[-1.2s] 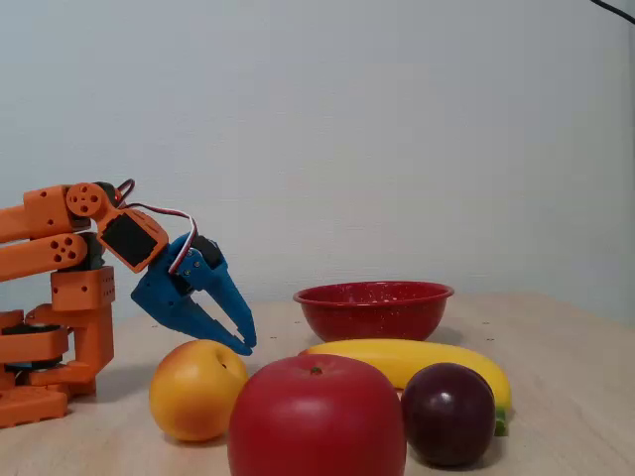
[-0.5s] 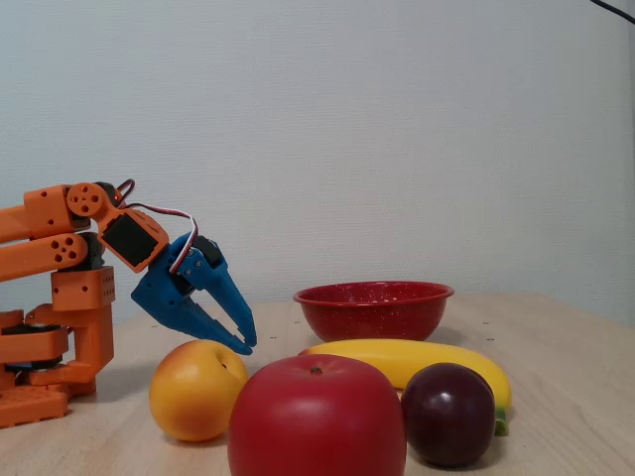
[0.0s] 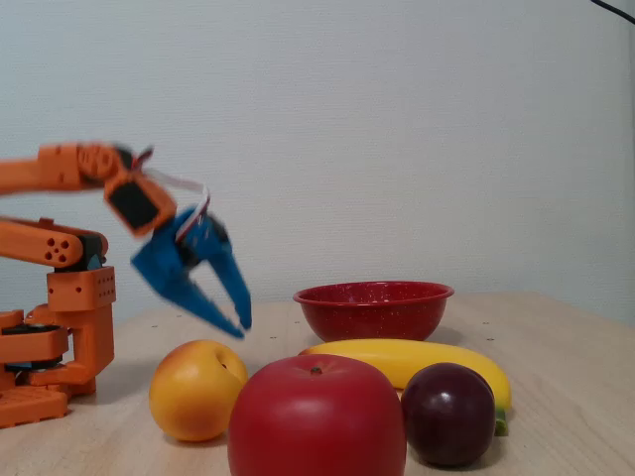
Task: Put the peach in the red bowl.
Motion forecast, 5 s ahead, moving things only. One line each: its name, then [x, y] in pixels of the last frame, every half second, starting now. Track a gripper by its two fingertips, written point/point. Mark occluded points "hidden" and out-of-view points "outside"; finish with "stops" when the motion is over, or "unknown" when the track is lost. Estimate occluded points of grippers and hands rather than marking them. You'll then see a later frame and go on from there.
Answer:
yellow-orange peach: [199, 391] [199, 391] [199, 391] [196, 391] [190, 391] [195, 391] [197, 391] [207, 374] [252, 293] [297, 212] [337, 189]
blue robot gripper: [241, 336]/[248, 327] [208, 315]/[226, 307] [144, 347]/[249, 335] [129, 376]/[244, 370] [134, 406]/[255, 393] [142, 418]/[264, 396] [144, 422]/[264, 396] [156, 406]/[272, 379] [209, 328]/[313, 296] [263, 251]/[354, 213] [304, 217]/[383, 176]

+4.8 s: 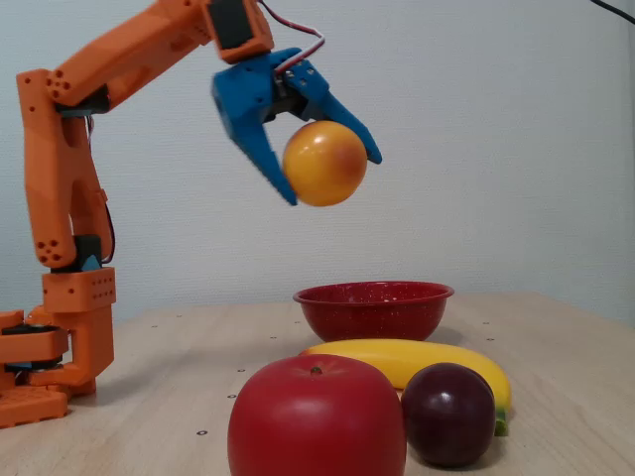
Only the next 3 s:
yellow-orange peach: [324, 164] [356, 227] [387, 290] [364, 307] [358, 307] stops
blue robot gripper: [295, 204]/[379, 163] [319, 236]/[390, 196] [343, 268]/[401, 229] [353, 206]/[372, 192] [272, 187]/[282, 178] [233, 288]/[240, 277] [246, 345]/[252, 335]

